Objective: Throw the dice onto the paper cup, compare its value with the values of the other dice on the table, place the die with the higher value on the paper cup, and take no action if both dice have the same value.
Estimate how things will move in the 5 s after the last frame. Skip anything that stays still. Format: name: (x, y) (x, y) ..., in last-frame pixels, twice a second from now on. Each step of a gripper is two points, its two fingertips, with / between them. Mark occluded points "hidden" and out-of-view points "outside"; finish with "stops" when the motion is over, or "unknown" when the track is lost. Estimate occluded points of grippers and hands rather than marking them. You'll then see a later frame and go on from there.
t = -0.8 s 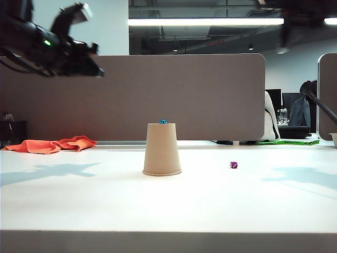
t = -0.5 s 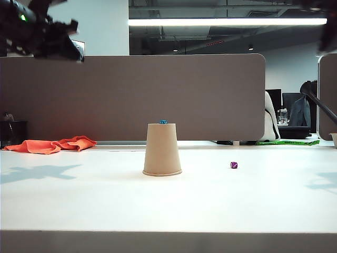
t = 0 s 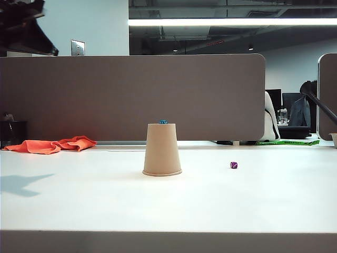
robot's left gripper: (55, 51)/(56, 51) (20, 26)/(20, 26) outside outside outside outside outside outside outside outside outside

